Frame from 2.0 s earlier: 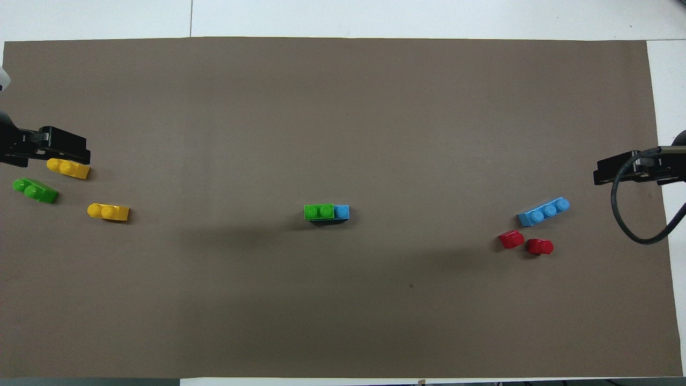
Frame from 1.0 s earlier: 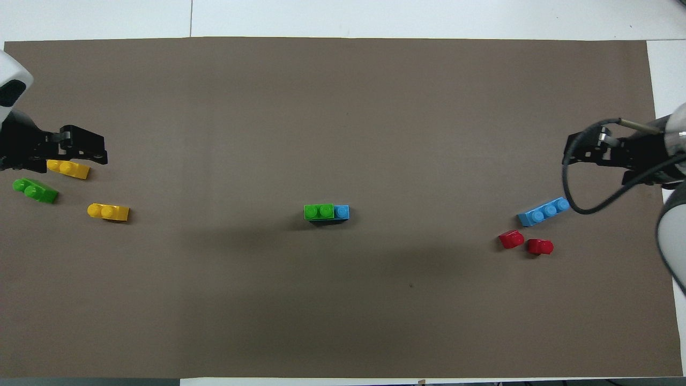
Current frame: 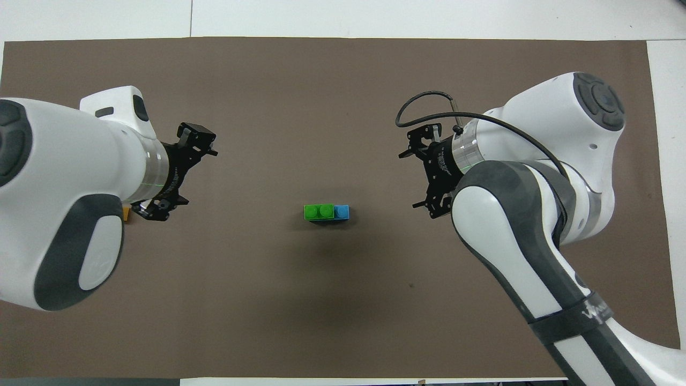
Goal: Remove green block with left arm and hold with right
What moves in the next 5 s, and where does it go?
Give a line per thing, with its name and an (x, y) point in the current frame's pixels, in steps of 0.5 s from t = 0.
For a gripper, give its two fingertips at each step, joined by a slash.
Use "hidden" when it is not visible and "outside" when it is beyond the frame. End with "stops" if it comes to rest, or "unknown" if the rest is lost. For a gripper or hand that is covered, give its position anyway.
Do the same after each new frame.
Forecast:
green block: (319, 212) (319, 212) (319, 212) (319, 212) (319, 212) (319, 212) (320, 209) (322, 208) (321, 208) (316, 204) (296, 193)
robot's left gripper: (208, 152)/(180, 196) (255, 167)/(248, 216) (284, 176)/(289, 220) (298, 187)/(305, 228) (301, 190)/(311, 229) (306, 194)/(315, 232) (305, 193)/(314, 231) (307, 196)/(314, 227) (311, 203)/(314, 217) (308, 198)/(311, 213) (274, 181)/(278, 196)
robot's right gripper: (416, 203)/(403, 158) (373, 211)/(368, 171) (361, 224)/(357, 187) (352, 222)/(350, 187) (348, 224)/(346, 189) (344, 226)/(341, 192) (342, 215)/(341, 202) (343, 215)/(342, 201) (343, 215)/(342, 201) (341, 211)/(340, 197) (345, 205)/(344, 191)

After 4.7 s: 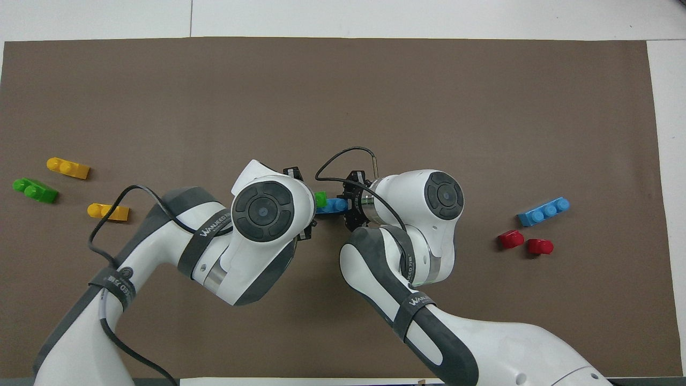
green block: (311, 199) (285, 188) (198, 168) (174, 163) (151, 158) (130, 153) (129, 148) stops
long blue block: (328, 206) (330, 200) (437, 158) (459, 163) (478, 170) (495, 176) stops
robot's left gripper: (299, 192)/(302, 206) (249, 172)/(251, 187) (183, 155)/(181, 171) (128, 153)/(123, 167) (126, 148)/(120, 161) (122, 140)/(116, 153) (124, 137)/(119, 150) (124, 120)/(106, 153) (110, 118)/(81, 148) (102, 138)/(56, 158) (84, 170)/(27, 183)
robot's right gripper: (342, 212)/(341, 198) (362, 185)/(361, 171) (462, 163)/(459, 149) (507, 176)/(504, 162) (510, 179)/(508, 165) (507, 185)/(504, 166) (537, 185)/(520, 147) (586, 170)/(545, 140) (615, 166)/(560, 158) (615, 156)/(560, 151) (613, 154)/(558, 151)

